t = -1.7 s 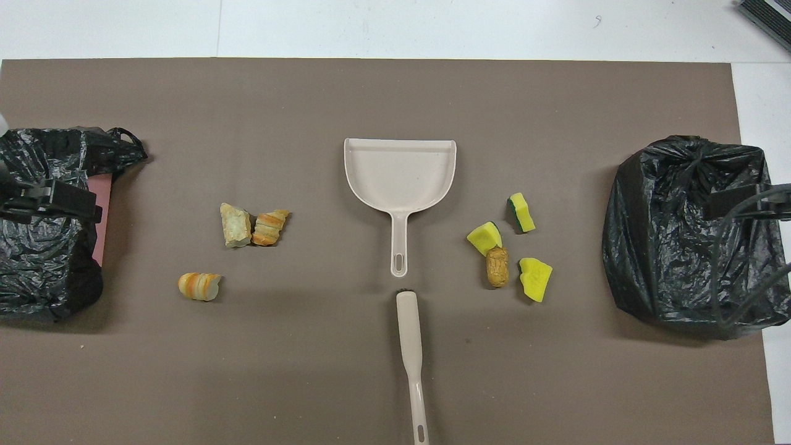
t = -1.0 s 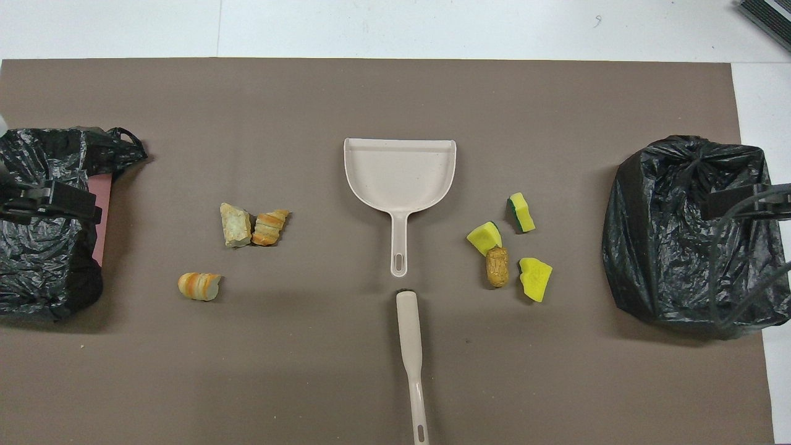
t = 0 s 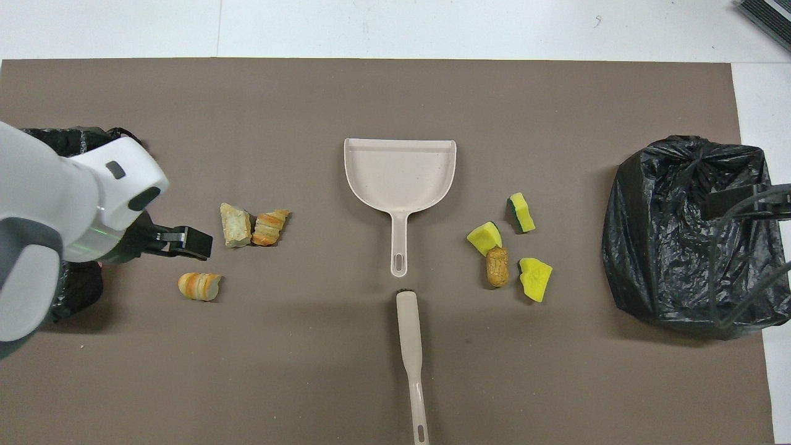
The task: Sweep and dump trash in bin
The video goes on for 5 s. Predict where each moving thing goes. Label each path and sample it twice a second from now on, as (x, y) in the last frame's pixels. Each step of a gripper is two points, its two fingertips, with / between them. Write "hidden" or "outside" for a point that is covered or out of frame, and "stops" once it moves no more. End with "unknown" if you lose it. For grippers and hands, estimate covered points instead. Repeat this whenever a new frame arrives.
beige hand brush: (413, 368) (413, 368) (413, 368) (413, 368) (403, 364) (380, 357) (349, 348) (177, 315) (201, 316) (241, 301) (229, 290)
striped bread roll: (199, 286) hidden (199, 286) (199, 286) (199, 286) (199, 286) (199, 286) (199, 286) (216, 283) (261, 274) (265, 273)
robot's left gripper: (250, 271)/(193, 268) (336, 313)/(283, 310) (412, 368)/(363, 366) (437, 394)/(391, 394) (416, 385)/(403, 385) (355, 359)/(342, 362) (257, 321)/(244, 329) (188, 338)/(175, 347) (229, 321)/(217, 328) (260, 316)/(248, 321) (229, 295)/(217, 301)
robot's right gripper: (777, 212)/(706, 211) (777, 212)/(706, 211) (777, 212)/(706, 212) (778, 212)/(706, 212) (779, 212)/(707, 212) (777, 212)/(705, 212) (659, 208)/(593, 209) (469, 214)/(418, 210) (434, 242)/(388, 239) (416, 251)/(391, 250) (436, 226)/(423, 235)

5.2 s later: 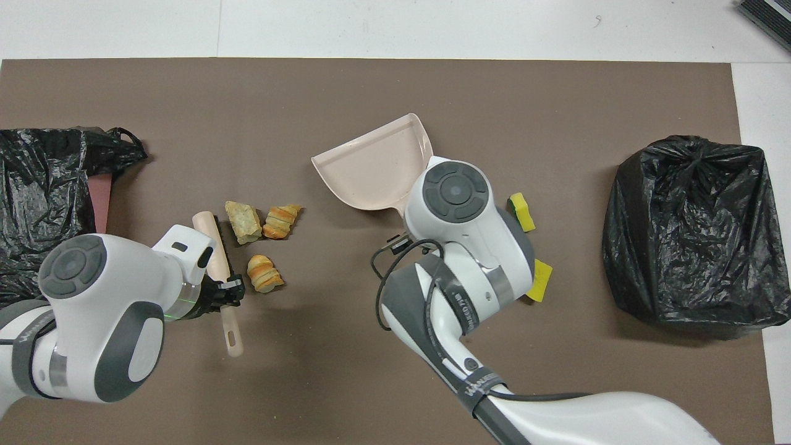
beige dustpan: (383, 177) (377, 226) (367, 252) (371, 261) (370, 265) (370, 265) (370, 265) (370, 265) (386, 254) (469, 209) (647, 194)
beige hand brush: (219, 283) (219, 265) (269, 276) (308, 288) (289, 297) (245, 334) (288, 342) (324, 342) (303, 317) (318, 334) (359, 362)
pale pastry piece: (243, 221) (243, 221) (293, 236) (351, 263) (371, 268) (371, 268) (371, 268) (374, 268) (390, 258) (472, 218) (640, 207)
small croissant: (282, 220) (282, 220) (322, 228) (375, 235) (377, 237) (377, 237) (377, 237) (377, 237) (395, 225) (485, 182) (659, 170)
striped bread roll: (265, 273) (265, 273) (278, 281) hidden (289, 294) (290, 294) (315, 293) (349, 294) (362, 276) (435, 232) (599, 218)
robot's left gripper: (217, 286)/(205, 290) (243, 283)/(231, 286) (297, 298)/(285, 299) (349, 311)/(338, 311) (278, 311)/(266, 314) (249, 352)/(237, 355) (317, 360)/(305, 362) (337, 349)/(325, 351) (302, 328)/(289, 332) (356, 366)/(343, 369) (376, 384)/(364, 387)
robot's right gripper: (446, 227)/(437, 241) (440, 241)/(437, 257) (434, 257)/(432, 272) (436, 262)/(434, 277) (437, 263)/(435, 278) (437, 263)/(435, 279) (438, 263)/(436, 279) (441, 262)/(439, 278) (485, 246)/(481, 263) (644, 217)/(638, 235) outside

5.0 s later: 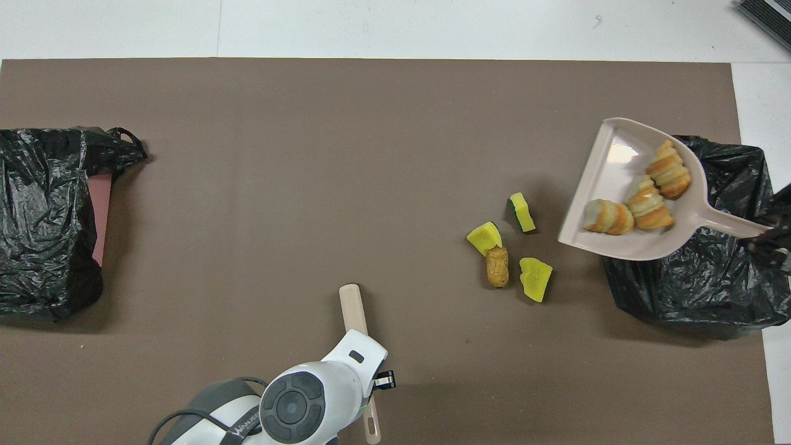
beige dustpan: (656, 193) (758, 246) (770, 254) (779, 253) (753, 235) (597, 192) (450, 153) (363, 158) (362, 166) stops
pale pastry piece: (649, 206) (757, 246) (736, 259) (716, 267) stops
small croissant: (669, 169) (757, 206) (702, 224) (664, 227) stops
striped bread roll: (608, 218) (717, 271) (696, 277) (677, 272) stops
robot's left gripper: (376, 384)/(364, 387) (377, 353)/(337, 363) (314, 285)/(265, 297) (211, 249)/(155, 255) (142, 225)/(76, 229) (121, 223)/(54, 225) (95, 225)/(26, 229) (90, 229)/(19, 231) (86, 228)/(14, 228) (91, 214)/(20, 214) (182, 203)/(120, 196)
robot's right gripper: outside outside outside outside outside (645, 230)/(627, 243) (470, 221)/(452, 224) (372, 218)/(355, 218) (374, 220)/(353, 220) (396, 244)/(348, 249) (399, 344)/(352, 359)

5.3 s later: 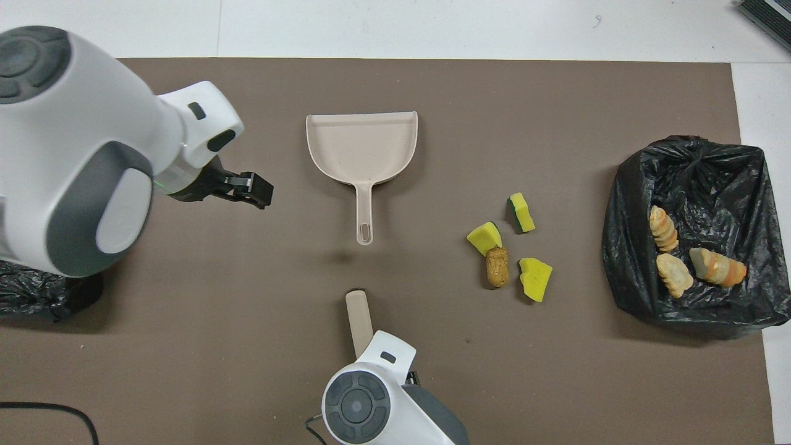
beige dustpan: (362, 166) (362, 166) (362, 166) (362, 164) (347, 155) (325, 176) (321, 246) (328, 266) (331, 267) (335, 266) (338, 267)
beige hand brush: (367, 367) (367, 367) (368, 365) (385, 357) (426, 333) (461, 314) stops
robot's left gripper: (262, 201)/(205, 194) (350, 203)/(299, 200) (379, 208)/(334, 208) (370, 211)/(354, 211) (344, 202)/(329, 200) (277, 225)/(265, 215) (257, 278)/(251, 263) (264, 297)/(260, 281) (267, 296)/(263, 281) (273, 295)/(269, 280) (276, 295)/(272, 280)
robot's right gripper: (399, 382)/(353, 398) (395, 393)/(361, 405) (378, 390)/(365, 394) (392, 384)/(380, 388) (433, 355)/(421, 360) (466, 329)/(453, 333) (474, 327)/(461, 330) (477, 336)/(465, 340) (484, 331)/(460, 341) (492, 331)/(448, 347) (490, 335)/(455, 348)

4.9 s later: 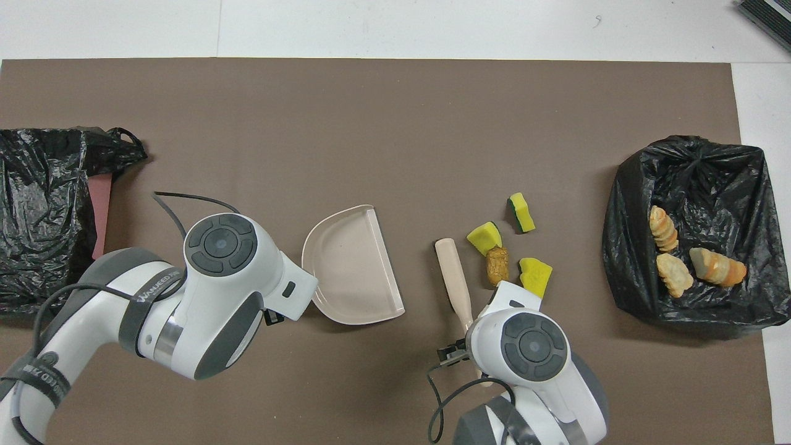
beige dustpan: (337, 267) (340, 268) (351, 270) (380, 274) (402, 275) (411, 276) (415, 278) (414, 289) (413, 304) (412, 294) (392, 265)
beige hand brush: (465, 313) (466, 307) (490, 283) (563, 255) (546, 264) (489, 285) (501, 288) (544, 302) (527, 333) (481, 336) (478, 324)
yellow sponge piece: (484, 237) (484, 237) (489, 234) (502, 225) (489, 230) (435, 253) (408, 259) (409, 261) (409, 273) (405, 270) (384, 248)
yellow-green sponge piece: (520, 213) (520, 213) (520, 213) (520, 213) (509, 217) (454, 236) (427, 242) (428, 249) (430, 263) (428, 253) (407, 224)
yellow sponge piece: (534, 278) (534, 278) (534, 278) (534, 278) (528, 282) hidden hidden (513, 297) (489, 297) (447, 289) (421, 263)
brown nugget: (497, 266) (497, 266) (497, 265) (498, 265) (498, 265) (443, 281) (412, 287) (415, 283) hidden (411, 297) (387, 272)
robot's left gripper: (275, 295)/(272, 280) (278, 296)/(274, 280) (286, 297)/(282, 282) (320, 304)/(315, 289) (347, 310)/(341, 295) (357, 317)/(350, 302) (362, 312)/(356, 298) (346, 315)/(342, 299) (354, 336)/(351, 320) (358, 324)/(355, 308) (335, 295)/(331, 280)
robot's right gripper: (493, 334)/(452, 349) (477, 339)/(465, 343) (501, 313)/(488, 316) (583, 286)/(569, 289) (569, 287)/(556, 290) (495, 323)/(483, 326) (492, 323)/(479, 327) (570, 345)/(555, 346) (550, 368)/(537, 370) (471, 378)/(458, 379) (488, 365)/(475, 366)

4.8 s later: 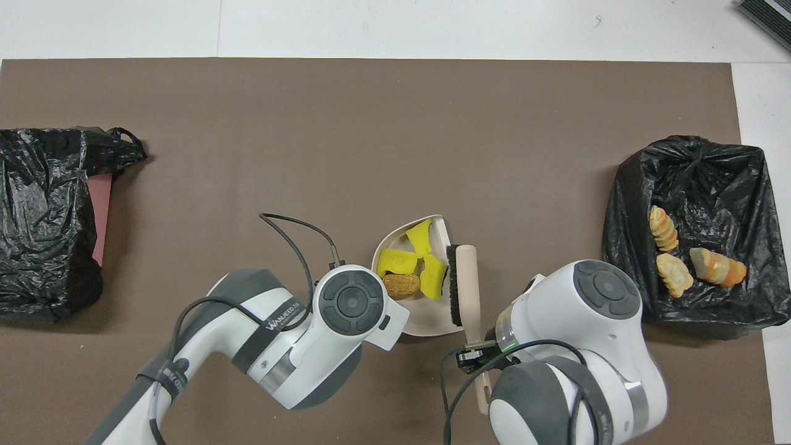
beige dustpan: (404, 279) (373, 243) (315, 210) (218, 187) (96, 198) (7, 221) (6, 224) (2, 229) hidden (5, 205) (74, 184)
beige hand brush: (471, 329) (490, 317) (454, 347) (409, 363) (391, 371) stops
yellow sponge piece: (397, 262) (364, 227) (311, 194) (215, 169) (97, 176) (9, 196) (18, 200) stops
yellow-green sponge piece: (420, 237) (385, 202) (336, 167) (245, 140) (131, 150) (41, 173) (44, 180) (46, 185) (45, 184) (45, 184) hidden
yellow sponge piece: (433, 276) (402, 243) (350, 214) (256, 193) (132, 208) (39, 234) (46, 240) (53, 247) stops
brown nugget: (399, 286) (366, 250) (312, 221) (213, 198) (93, 206) (5, 229) (11, 231) (16, 234) (6, 232) (13, 236) (14, 236)
robot's left gripper: (347, 307)/(343, 292) (312, 273)/(308, 259) (247, 241)/(244, 225) (136, 212)/(134, 194) (0, 224)/(0, 205) outside outside outside outside outside outside
robot's right gripper: (480, 366)/(467, 368) (500, 358)/(485, 359) (460, 386)/(445, 385) (402, 406)/(388, 406) (398, 409)/(384, 409) (406, 404)/(379, 406) (443, 334)/(393, 332) (510, 251)/(457, 244) (629, 206)/(569, 202) (770, 216)/(698, 208) (773, 225)/(701, 220)

